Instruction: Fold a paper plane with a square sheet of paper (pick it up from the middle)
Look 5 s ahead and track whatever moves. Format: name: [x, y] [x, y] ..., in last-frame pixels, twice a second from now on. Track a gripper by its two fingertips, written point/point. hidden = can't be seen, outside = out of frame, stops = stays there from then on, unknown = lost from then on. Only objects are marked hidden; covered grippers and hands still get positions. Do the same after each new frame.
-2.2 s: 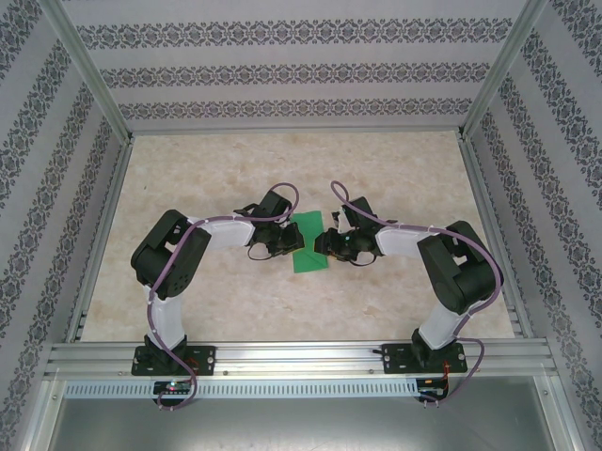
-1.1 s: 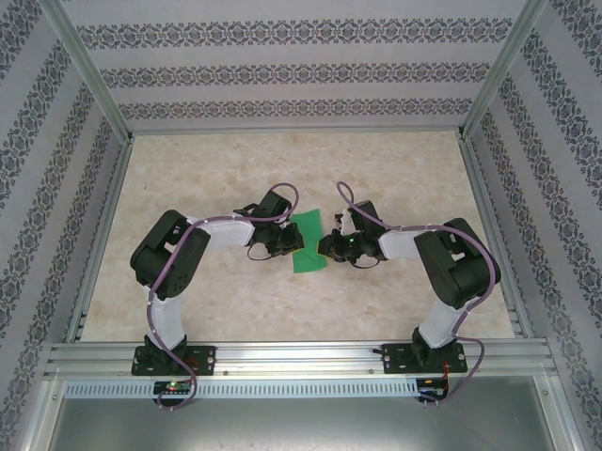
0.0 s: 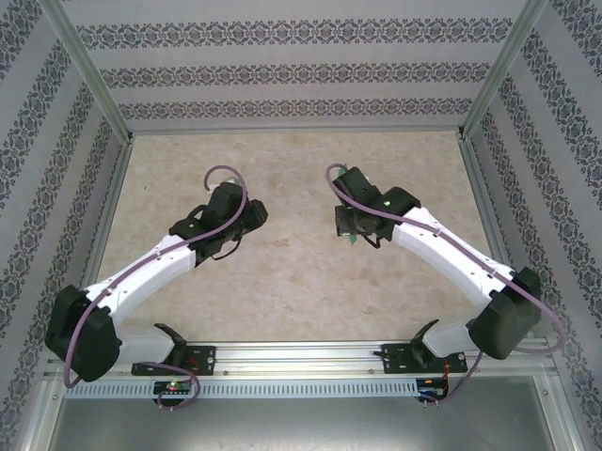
green paper: [349, 206] [335, 221] [321, 236] [310, 248] stops
robot's left gripper: [251, 216]/[261, 211] [203, 228]/[217, 218] [193, 232]/[208, 222] [261, 225]/[268, 222] [296, 245]/[303, 243] [295, 248]/[302, 246] [294, 250]/[300, 248] [295, 250]/[301, 249] [296, 250]/[302, 250] [299, 244]/[313, 245] [315, 267]/[331, 278]
robot's right gripper: [350, 220]/[350, 220] [342, 245]/[342, 245] [287, 262]/[299, 257] [333, 234]/[345, 239] [328, 244]/[337, 249] [322, 246]/[331, 250] [319, 247]/[328, 251] [317, 246]/[324, 251] [318, 244]/[322, 247] stops

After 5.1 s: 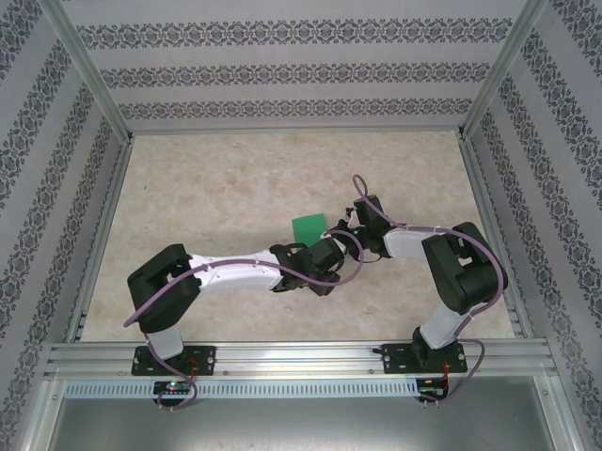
robot's left gripper: [314, 268]/[330, 280] [317, 265]/[322, 270] [317, 266]/[317, 266] [313, 270]/[313, 270] [309, 269]/[309, 269] [300, 260]/[301, 260] [295, 259]/[295, 259] stops
robot's right gripper: [322, 243]/[322, 243] [321, 245]/[321, 245] [322, 241]/[328, 246] [318, 221]/[320, 223] [311, 235]/[312, 236] stops

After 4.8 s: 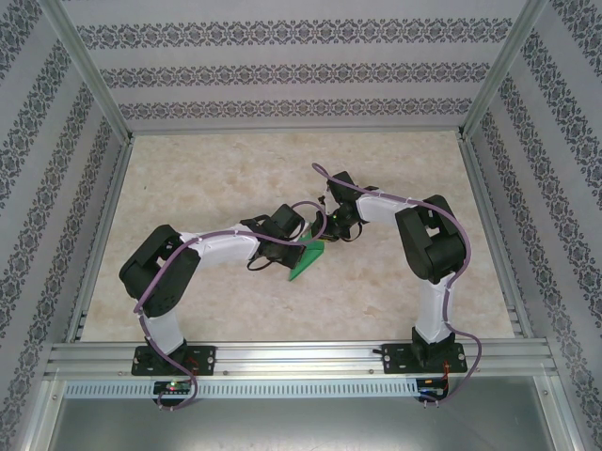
robot's right gripper: [313, 239]/[315, 239] [313, 239]/[315, 239] [313, 239]/[315, 239] [311, 237]/[315, 238] [319, 229]/[319, 230] [308, 245]/[308, 245] [311, 250]/[311, 251] [316, 243]/[316, 244] [320, 249]/[321, 249] [323, 246]/[323, 246] [321, 236]/[322, 236]

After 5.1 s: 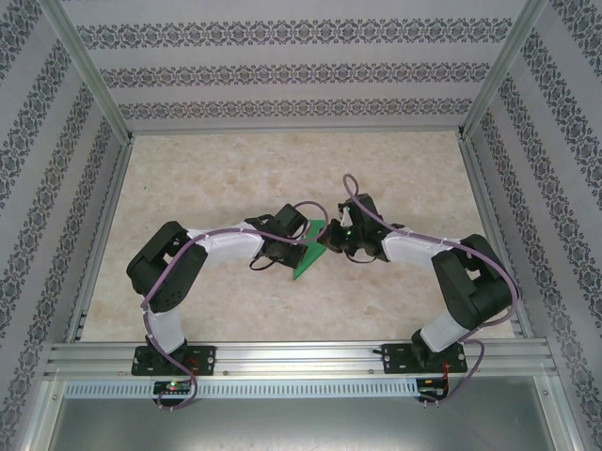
robot's right gripper: [316, 240]/[317, 241] [309, 254]/[309, 254] [310, 257]/[310, 257] [304, 263]/[304, 263] [303, 264]/[303, 264] [300, 269]/[300, 269] [296, 269]/[296, 269] [295, 271]/[295, 271] [292, 274]/[292, 274] [302, 268]/[303, 268] [315, 240]/[315, 241]

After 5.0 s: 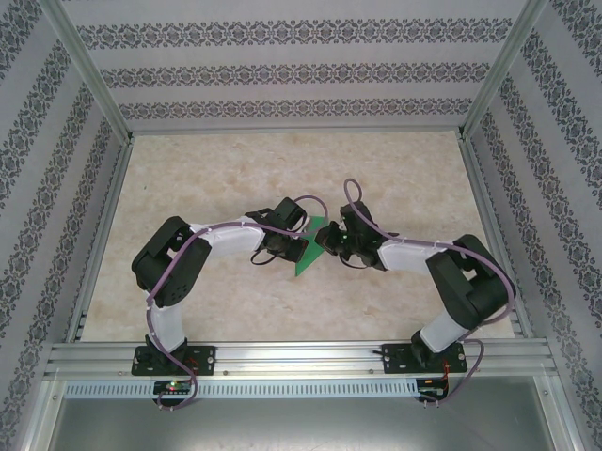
robot's left gripper: [298, 255]/[298, 255] [293, 253]/[299, 255] [296, 236]/[298, 237] [301, 255]/[301, 255] [301, 254]/[302, 254] [301, 253]/[301, 254] [300, 254]/[301, 254] [299, 254]/[300, 254] [298, 254]/[299, 254] [304, 253]/[307, 253] [308, 266]/[310, 266]
robot's right gripper: [315, 240]/[316, 241] [311, 247]/[312, 247] [311, 247]/[311, 247] [311, 246]/[311, 247] [308, 240]/[309, 240] [311, 250]/[311, 250] [323, 241]/[323, 241] [327, 233]/[328, 234] [312, 240]/[312, 240] stops

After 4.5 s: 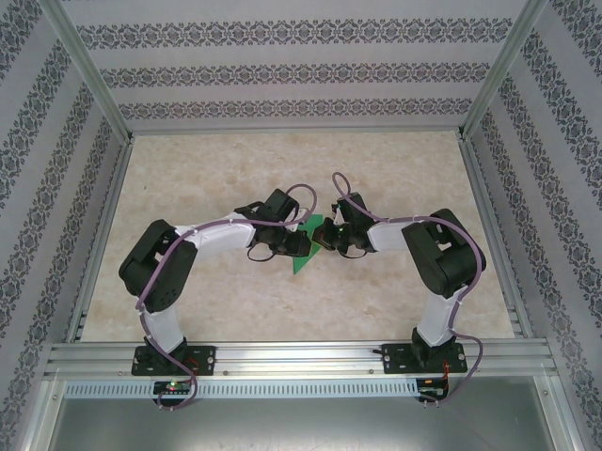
robot's left gripper: [305, 253]/[308, 253] [308, 266]/[310, 266] [305, 271]/[307, 271] [292, 280]/[294, 279] [299, 238]/[301, 238] [296, 244]/[298, 244] [294, 249]/[296, 248] [294, 251]/[296, 251] [292, 247]/[296, 247] [284, 253]/[294, 254] [283, 271]/[294, 277]
robot's right gripper: [312, 240]/[312, 240] [312, 240]/[312, 240] [312, 240]/[312, 240] [312, 240]/[312, 240] [316, 224]/[320, 227] [318, 238]/[326, 242] [313, 241]/[321, 246] [307, 240]/[313, 244] [306, 245]/[309, 246] [306, 250]/[307, 250] [303, 249]/[304, 250]

